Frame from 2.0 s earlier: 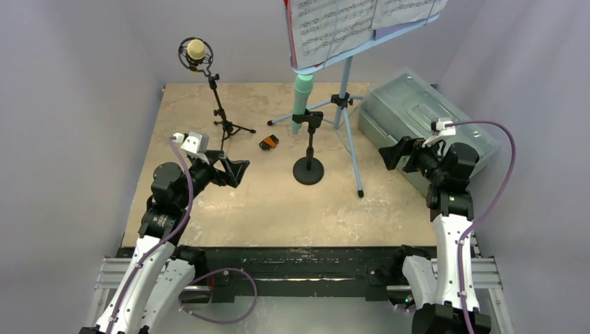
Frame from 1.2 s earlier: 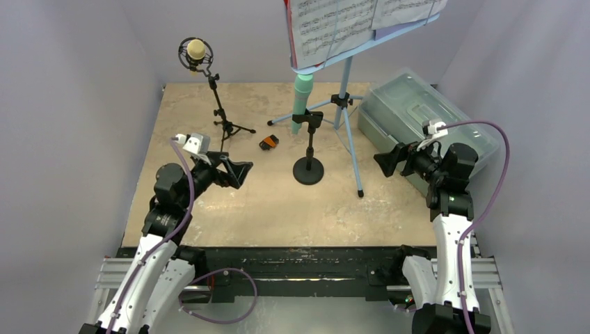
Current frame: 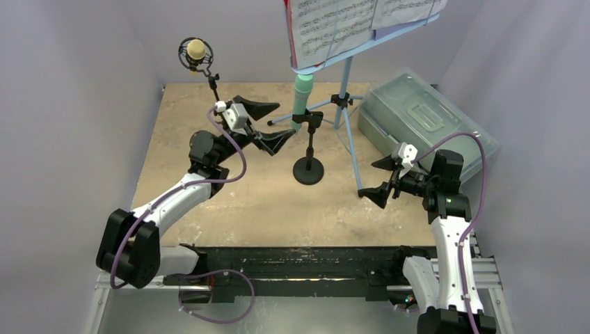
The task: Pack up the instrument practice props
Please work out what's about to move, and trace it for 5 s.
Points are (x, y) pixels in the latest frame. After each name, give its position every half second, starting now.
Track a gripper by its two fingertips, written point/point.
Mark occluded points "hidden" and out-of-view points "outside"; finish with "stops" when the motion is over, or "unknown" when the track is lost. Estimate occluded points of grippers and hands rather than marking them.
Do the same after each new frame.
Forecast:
mint green toy microphone: (301, 101) (301, 101) (302, 102) (304, 118) (310, 128) (317, 139) (316, 143) (311, 145) (303, 148) (295, 152) (290, 157)
black round-base microphone stand: (309, 150) (309, 150) (310, 151) (310, 167) (315, 175) (320, 184) stops
robot's left gripper: (279, 105)/(295, 129) (299, 92)/(306, 109) (304, 98)/(307, 106) (305, 112)/(309, 121) (315, 125)/(320, 134) (320, 136)/(327, 145) (315, 137)/(322, 145) (311, 138)/(319, 146) (302, 136)/(310, 144) (290, 143)/(297, 151) (289, 151)/(296, 159)
robot's right gripper: (359, 189)/(371, 164) (359, 190)/(371, 164) (359, 190)/(371, 164) (359, 190)/(371, 164) (358, 191)/(369, 165) (352, 183)/(355, 155) (333, 177)/(333, 146) (327, 171)/(327, 148) (328, 161)/(328, 153) (327, 172)/(329, 145) (335, 178)/(339, 148)

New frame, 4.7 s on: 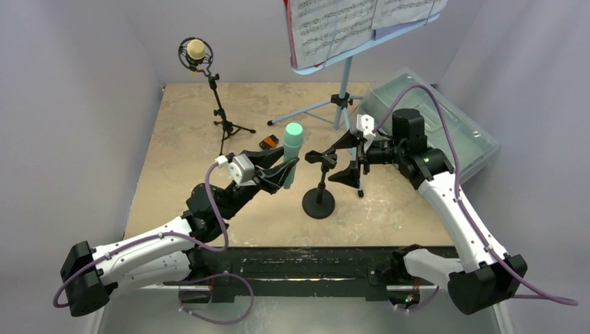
mint green toy microphone: (291, 153) (288, 161) (275, 168) (255, 168) (235, 169) (218, 165) (208, 161) (201, 159) (195, 157) (193, 160) (191, 163)
robot's left gripper: (290, 148)/(297, 156) (287, 155)/(294, 162) (275, 161)/(283, 165) (249, 160)/(257, 160) (228, 163)/(237, 161) (207, 159)/(213, 154) (193, 157)/(199, 151) (187, 158)/(197, 148) (184, 147)/(199, 132) (196, 147)/(217, 138) (243, 160)/(261, 164)
robot's right gripper: (328, 177)/(332, 147) (340, 181)/(345, 152) (343, 188)/(349, 159) (344, 185)/(351, 157) stops

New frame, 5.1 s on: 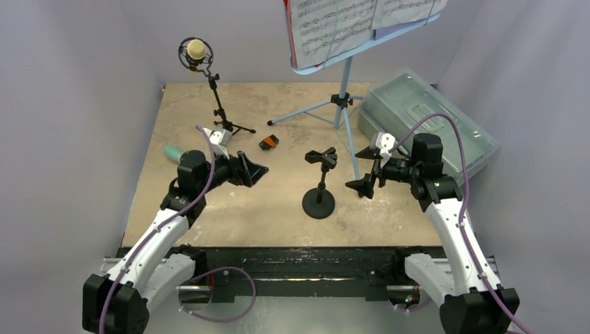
mint green toy microphone: (191, 163) (184, 171) (178, 178) (171, 192) (163, 205) (160, 225) (157, 241) hidden hidden (150, 251) (150, 251)
robot's left gripper: (250, 162)/(267, 168) (289, 181)/(304, 200) (289, 181)/(304, 201) (299, 179)/(312, 201) (301, 174)/(315, 198) (304, 178)/(317, 201) (303, 179)/(315, 201) (264, 171)/(288, 175) (180, 195)/(198, 171) (139, 239)/(140, 214) (146, 257)/(141, 237)

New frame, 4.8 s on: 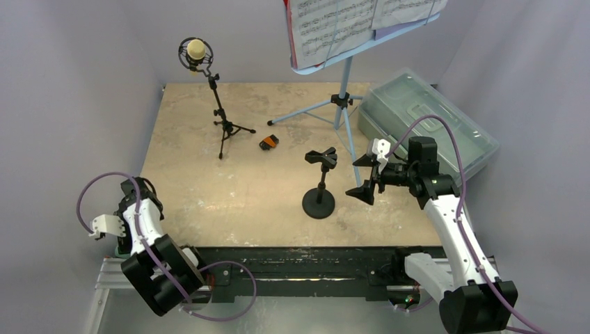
mint green toy microphone: (150, 251) hidden hidden (165, 245) (169, 202) (183, 166) (200, 147) stops
robot's left gripper: (144, 254)/(140, 232) (148, 259)/(144, 245) (145, 254)/(145, 248) (154, 251)/(153, 243) (152, 202)/(152, 194) (177, 166)/(181, 159) (199, 138)/(206, 136) (196, 138)/(211, 134) (191, 139)/(207, 134) (188, 143)/(205, 137) (193, 156)/(209, 144)

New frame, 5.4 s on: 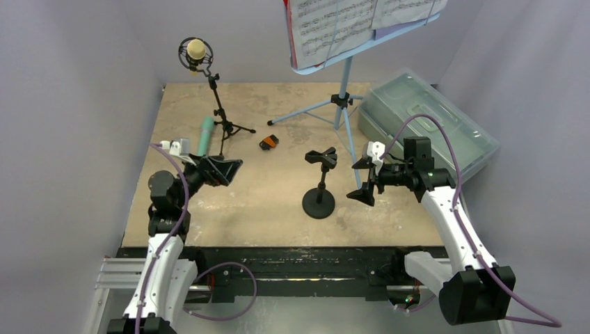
black round-base microphone stand: (320, 185) (320, 185) (320, 185) (320, 185) (320, 185) (320, 185) (320, 185) (320, 185) (308, 187) stops
robot's left gripper: (222, 156)/(240, 160) (260, 176)/(278, 184) (278, 192)/(295, 209) (289, 198)/(305, 220) (297, 198)/(312, 222) (316, 183)/(329, 205) (318, 178)/(330, 192) (324, 181)/(328, 185) (312, 186)/(317, 189) stops
robot's right gripper: (347, 195)/(352, 167) (347, 195)/(352, 168) (347, 195)/(352, 168) (347, 196)/(352, 169) (347, 197)/(351, 170) (347, 197)/(351, 170) (347, 198)/(351, 170) (347, 198)/(351, 171) (340, 211)/(338, 184) (334, 213)/(330, 186) (331, 213)/(328, 188)

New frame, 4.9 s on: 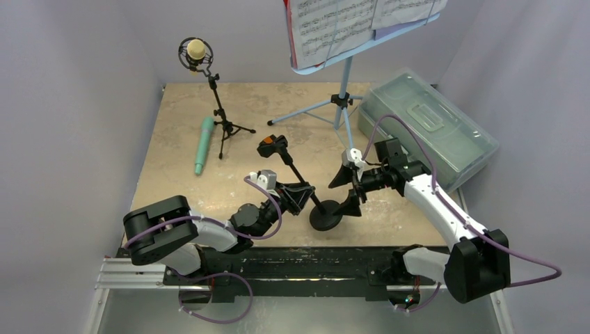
black round-base microphone stand: (305, 185) (312, 183) (311, 180) (309, 178) (309, 178) (309, 181) (310, 185) (310, 185) (310, 183) (310, 179) (311, 173)
robot's left gripper: (310, 183)/(314, 185) (320, 179)/(323, 181) (317, 177)/(321, 179) (311, 173)/(315, 171) (310, 180)/(329, 180) (300, 199)/(315, 216) (312, 190)/(328, 210) (311, 184)/(323, 195) (317, 182)/(322, 186) (318, 170)/(322, 170) (315, 172)/(319, 170)
robot's right gripper: (331, 213)/(328, 187) (325, 211)/(323, 191) (319, 198)/(319, 196) (319, 188)/(320, 186) (320, 188)/(320, 186) (321, 197)/(320, 194) (321, 199)/(321, 196) (321, 199)/(321, 196) (321, 199)/(321, 196) (322, 186)/(323, 183) (322, 185)/(323, 183)

